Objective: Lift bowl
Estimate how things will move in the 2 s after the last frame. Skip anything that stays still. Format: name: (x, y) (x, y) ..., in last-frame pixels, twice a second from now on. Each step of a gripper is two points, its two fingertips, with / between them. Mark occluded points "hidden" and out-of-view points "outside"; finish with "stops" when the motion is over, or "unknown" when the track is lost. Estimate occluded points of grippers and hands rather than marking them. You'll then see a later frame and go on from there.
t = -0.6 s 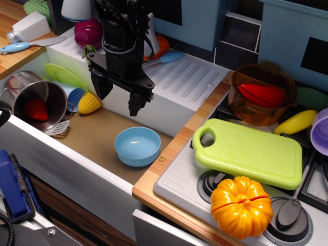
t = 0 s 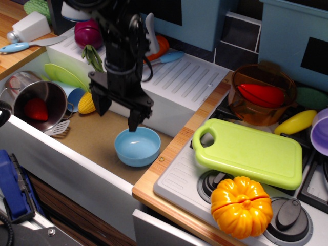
light blue bowl: (137, 147) (137, 147) (136, 147) (136, 143) (138, 130)
black robot gripper: (101, 116)/(132, 131) (100, 138)/(128, 153) (103, 147)/(123, 157) (112, 141)/(119, 143) (113, 124)/(119, 127)

